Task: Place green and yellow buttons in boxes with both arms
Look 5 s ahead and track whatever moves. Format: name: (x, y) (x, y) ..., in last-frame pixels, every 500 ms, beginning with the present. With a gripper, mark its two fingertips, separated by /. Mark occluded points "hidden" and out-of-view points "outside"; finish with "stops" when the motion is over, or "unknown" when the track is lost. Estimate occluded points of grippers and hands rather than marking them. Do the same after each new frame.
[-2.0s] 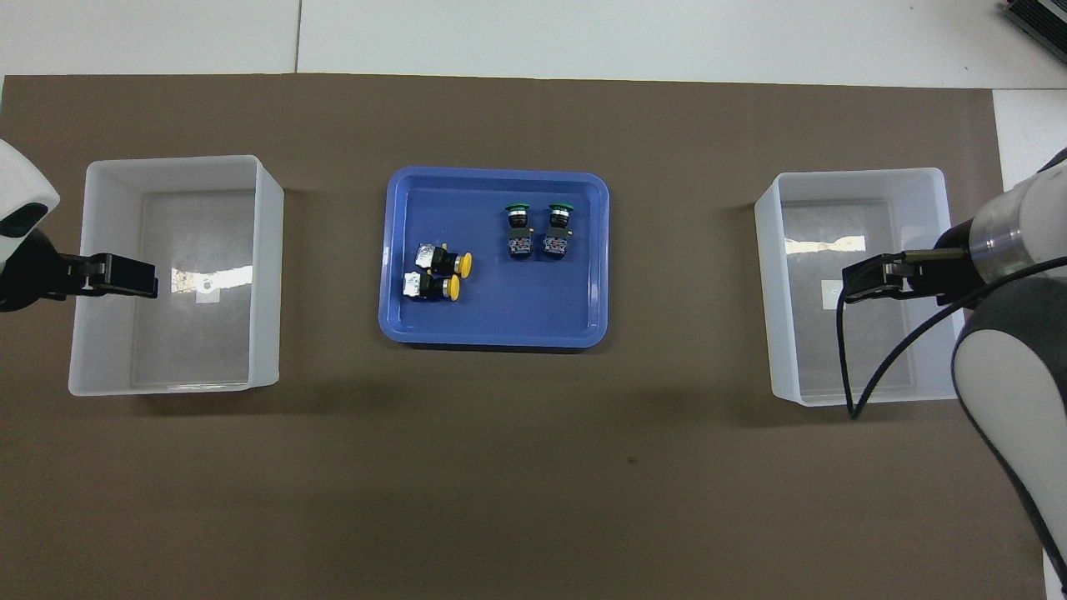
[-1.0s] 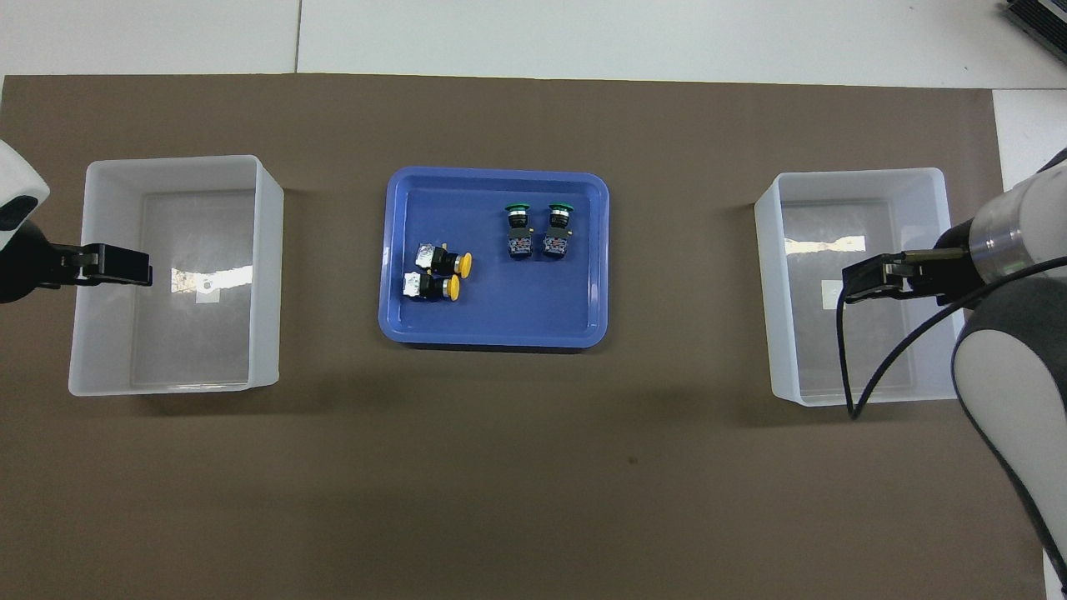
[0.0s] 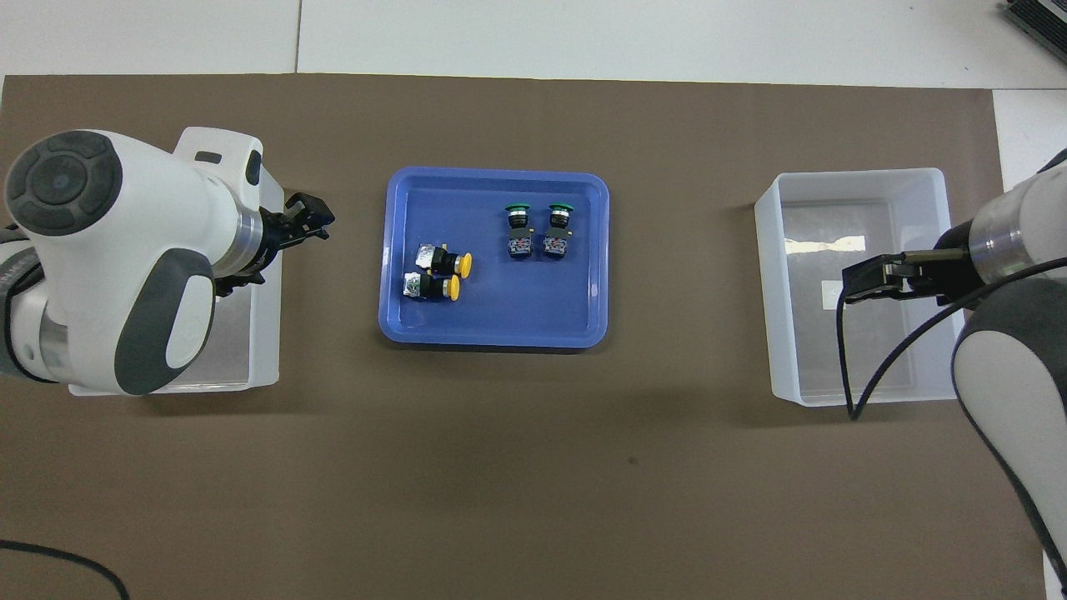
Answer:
yellow button: (432, 287) (432, 287) (432, 287) (432, 287) (432, 287) hidden (433, 290) (433, 289) (433, 285) (427, 276) (387, 248)
yellow button: (443, 260) (443, 260) (443, 260) (443, 260) (443, 260) (443, 259) (440, 249) (438, 244) stops
robot's left gripper: (317, 231)/(258, 272) (346, 225)/(306, 280) (392, 239)/(366, 296) (425, 260)/(403, 314) (445, 272)/(423, 325) (457, 280)/(434, 332) (454, 265)/(434, 318) (446, 257)/(430, 304) (443, 270)/(436, 289) (439, 269)/(432, 288) (405, 233)/(398, 253)
robot's right gripper: (935, 296)/(850, 294) (935, 296)/(850, 294) (935, 296)/(850, 294) (935, 296)/(850, 294) (935, 296)/(850, 294) (935, 296)/(850, 294) (935, 296)/(850, 294) (930, 297)/(846, 296) (834, 258)/(755, 265) (668, 229)/(602, 231) (602, 229)/(541, 231)

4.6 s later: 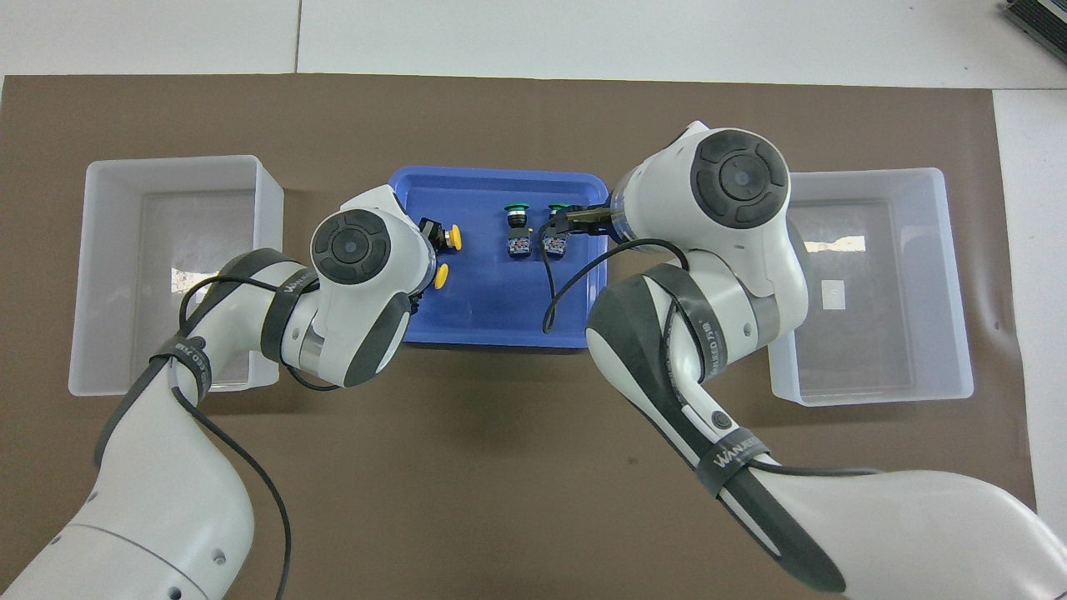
yellow button: (422, 270) (375, 240) (310, 220) (244, 216) (218, 213) (201, 215) (193, 222) (204, 239) (221, 257) (230, 269) (235, 272)
green button: (555, 230) (554, 230) (554, 230) (554, 230) (559, 223) (570, 203) (634, 192) (762, 209) (859, 236) (873, 256) (860, 262)
robot's left gripper: (431, 261)/(424, 280) (394, 228)/(386, 247) (328, 205)/(316, 224) (263, 211)/(244, 227) (236, 213)/(212, 222) (211, 226)/(188, 231) (222, 245)/(200, 248) (237, 261)/(216, 263) (245, 273)/(224, 275) (245, 272)/(213, 274) (224, 262)/(190, 265)
robot's right gripper: (645, 224)/(580, 226) (593, 228)/(534, 229) (581, 220)/(537, 219) (583, 239)/(541, 236) (573, 237)/(550, 236) (633, 201)/(607, 197) (768, 215)/(740, 212) (877, 247)/(848, 248) (893, 265)/(866, 265) (886, 265)/(853, 265) (904, 234)/(841, 235)

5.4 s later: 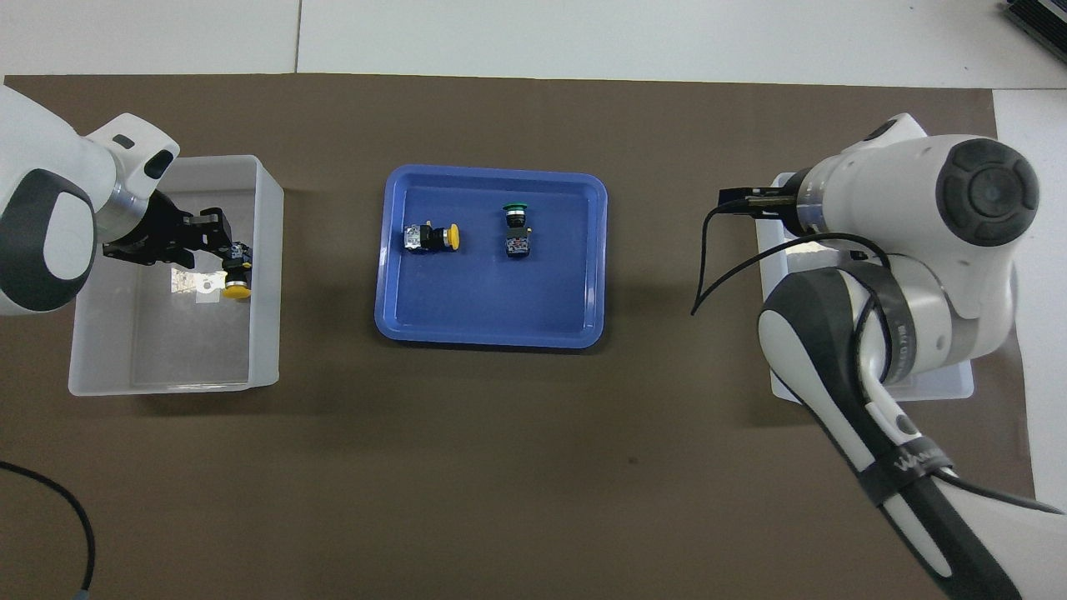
green button: (517, 230) (517, 230) (517, 230) (517, 230) (517, 230) (518, 229) (520, 227) (551, 198) (655, 174) (819, 206) (840, 232)
robot's left gripper: (224, 251)/(189, 259) (264, 248)/(231, 264) (307, 229)/(282, 255) (353, 206)/(340, 238) (388, 213)/(377, 252) (417, 216)/(402, 274) (430, 220)/(417, 277) (431, 215)/(420, 271) (431, 217)/(420, 272) (431, 219)/(421, 270) (431, 231)/(425, 261)
robot's right gripper: (801, 208)/(733, 205) (649, 207)/(586, 204) (582, 219)/(524, 221) (568, 220)/(511, 224) (560, 225)/(504, 230) (555, 233)/(502, 237) (539, 232)/(515, 233) (603, 191)/(576, 189) (736, 187)/(707, 182) (830, 221)/(801, 216) (854, 245)/(826, 242)

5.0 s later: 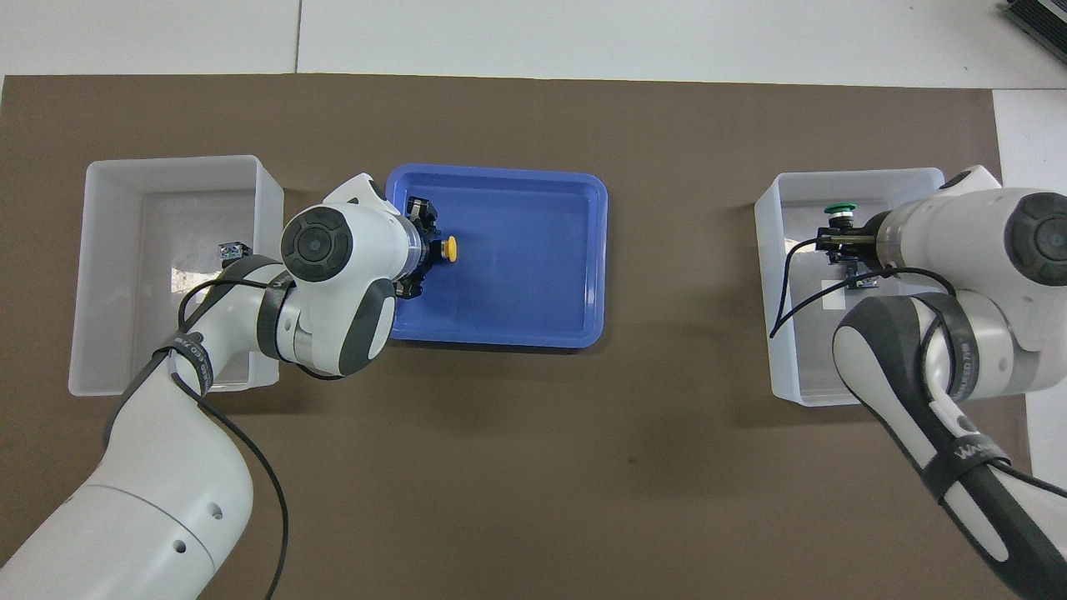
yellow button: (430, 248) (427, 253) (412, 247) (362, 232) (278, 217) (236, 222) (167, 234) (147, 244) (148, 263) (161, 289) (178, 310)
green button: (840, 232) (837, 243) (835, 250) (835, 254) stops
robot's left gripper: (431, 231)/(425, 262) (428, 235)/(421, 263) (410, 227)/(401, 255) (356, 206)/(344, 233) (256, 206)/(235, 234) (231, 215)/(202, 236) (185, 221)/(153, 236) (164, 237)/(130, 246) (168, 266)/(137, 273) (185, 293)/(156, 299) (197, 305)/(168, 311)
robot's right gripper: (854, 245)/(826, 242) (850, 256)/(824, 253) (847, 263)/(822, 259) (865, 265)/(818, 259) (885, 245)/(820, 239) (894, 233)/(820, 228) (922, 252)/(838, 247) (939, 253)/(853, 248) (950, 264)/(863, 260) (962, 272)/(874, 266) (952, 286)/(866, 278)

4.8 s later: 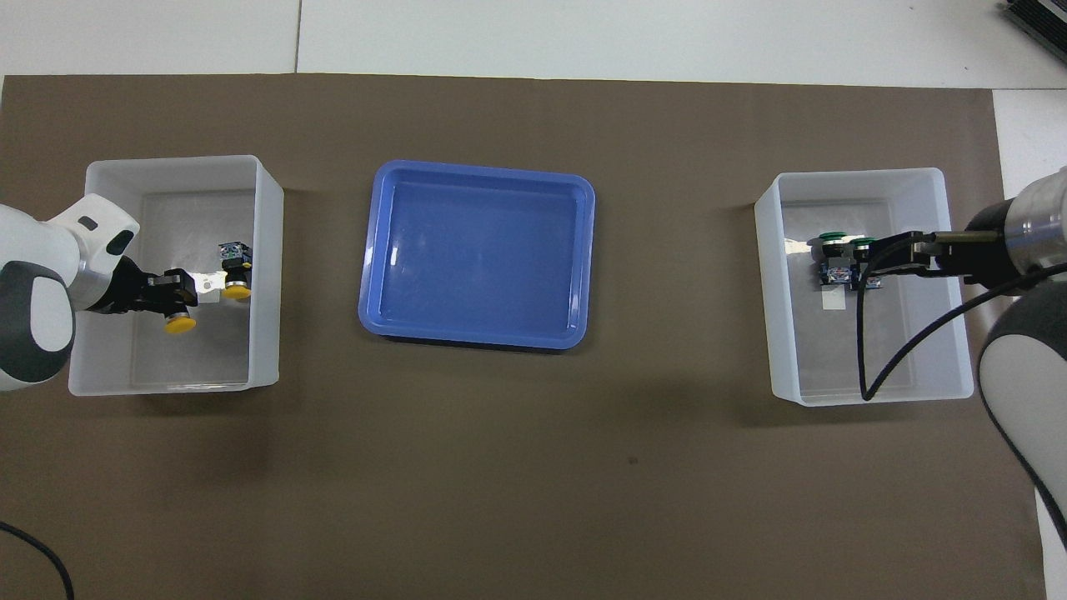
robot's left gripper: (194, 303)/(165, 309) (198, 307)/(169, 313) (198, 302)/(153, 310) (158, 277)/(112, 284) (128, 260)/(77, 268) (113, 245)/(58, 252) (147, 245)/(88, 249) (156, 237)/(69, 242) (160, 233)/(69, 244) (110, 258)/(14, 266) (128, 239)/(36, 245)

